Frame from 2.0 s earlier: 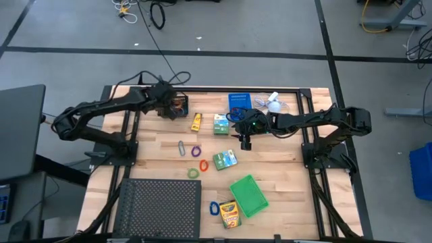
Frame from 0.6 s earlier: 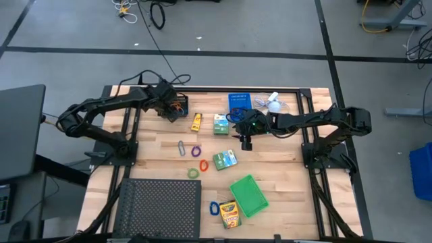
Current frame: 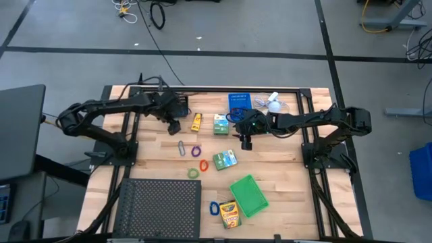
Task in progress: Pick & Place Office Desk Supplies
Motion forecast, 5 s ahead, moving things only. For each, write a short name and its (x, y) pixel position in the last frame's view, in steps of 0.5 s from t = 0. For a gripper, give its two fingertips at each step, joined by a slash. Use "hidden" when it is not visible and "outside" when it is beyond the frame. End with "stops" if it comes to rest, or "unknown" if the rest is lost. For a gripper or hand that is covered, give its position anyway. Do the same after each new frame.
large gray paper clip: (182, 148) hidden hidden hidden hidden (182, 148) (182, 148) hidden (197, 137) (213, 128) (204, 118)
robot's left gripper: (176, 118)/(180, 127) (182, 132)/(183, 142) (182, 139)/(183, 149) (181, 138)/(182, 148) (180, 139)/(181, 147) (181, 143)/(181, 144) (181, 141)/(181, 141) (187, 136)/(187, 136) (198, 130)/(198, 130) (215, 122)/(215, 122) (211, 107)/(211, 107)

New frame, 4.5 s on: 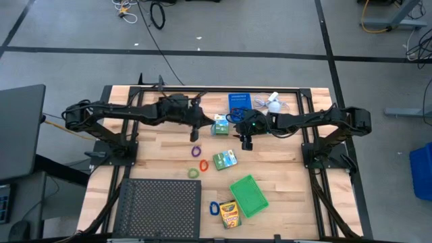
large gray paper clip: (213, 128) (204, 118) (195, 108) (190, 103) hidden hidden hidden hidden hidden hidden hidden
robot's left gripper: (215, 122)/(215, 122) (211, 107)/(211, 107) (194, 99)/(194, 99) (184, 97)/(184, 97) (174, 103)/(174, 103) (173, 109)/(174, 109) (173, 109)/(174, 109) (172, 104)/(180, 108) (185, 100)/(192, 109) (196, 104)/(197, 117) (184, 108)/(187, 121)
robot's right gripper: (233, 136)/(233, 127) (233, 136)/(233, 127) (233, 136)/(233, 127) (233, 136)/(234, 127) (233, 136)/(234, 127) (233, 136)/(234, 127) (233, 136)/(233, 127) (232, 135)/(232, 127) (231, 139)/(231, 130) (225, 153)/(223, 144) (213, 161)/(209, 153)

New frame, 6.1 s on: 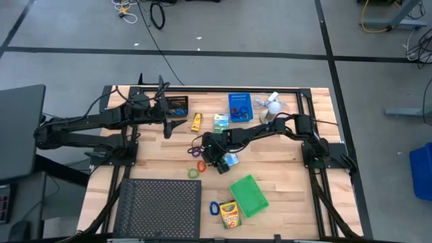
orange coil hair tie: (202, 166) (201, 166) (201, 166) hidden hidden hidden (214, 166) (215, 166) (215, 167) (215, 167) (212, 162)
robot's right gripper: (209, 166)/(206, 160) (208, 164)/(206, 160) (203, 166)/(202, 165) (203, 168)/(203, 168) (209, 164)/(209, 164) (210, 162)/(208, 157) (209, 161)/(205, 154) (215, 164)/(211, 158) (215, 167)/(211, 161) (212, 164)/(212, 164) (210, 159)/(210, 159)

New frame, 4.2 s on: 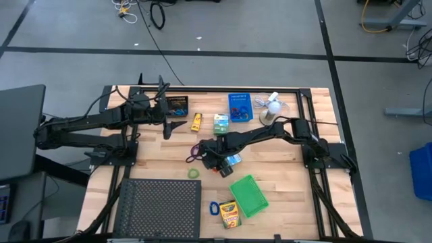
orange coil hair tie: (215, 167) (215, 167) (210, 159) (204, 153) (198, 146) (196, 137) (216, 118) (229, 109) (236, 111) stops
robot's left gripper: (185, 108)/(187, 122) (185, 108)/(187, 122) (185, 108)/(187, 122) (185, 110)/(187, 123) (186, 108)/(188, 122) (179, 108)/(179, 123) (168, 111)/(168, 126) stops
robot's right gripper: (214, 167)/(211, 161) (212, 162)/(211, 162) (208, 155)/(208, 155) (195, 146)/(195, 146) (184, 145)/(184, 145) (194, 134)/(194, 134) (217, 111)/(217, 111) (231, 102)/(231, 102) (240, 105)/(240, 105) (241, 109)/(242, 108) (239, 111)/(241, 105)

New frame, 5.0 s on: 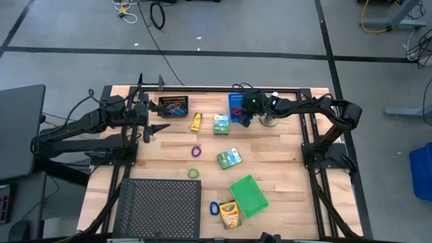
purple coil hair tie: (196, 151) (196, 151) (196, 151) (196, 151) hidden hidden hidden hidden hidden hidden (163, 147)
robot's right gripper: (239, 111)/(241, 105) (226, 125)/(227, 118) (218, 145)/(216, 138) (209, 155)/(205, 148) (204, 156)/(199, 150) (200, 157)/(196, 152) (203, 158)/(201, 156) (206, 156)/(206, 156) (202, 155)/(202, 155) (188, 144)/(188, 144) (173, 149)/(173, 149)

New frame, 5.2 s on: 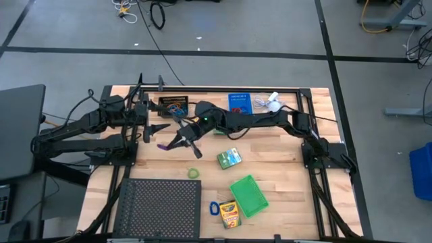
purple coil hair tie: (163, 147) (164, 157) (187, 136) (211, 115) (236, 110) stops
robot's right gripper: (167, 149)/(167, 149) (169, 158)/(169, 158) (181, 139)/(181, 139) (214, 118)/(214, 118) (236, 111)/(236, 111) (241, 106)/(241, 106) (242, 111)/(242, 111) (243, 116)/(243, 116) (240, 117)/(243, 111) (232, 122)/(234, 115) (228, 154)/(227, 145)

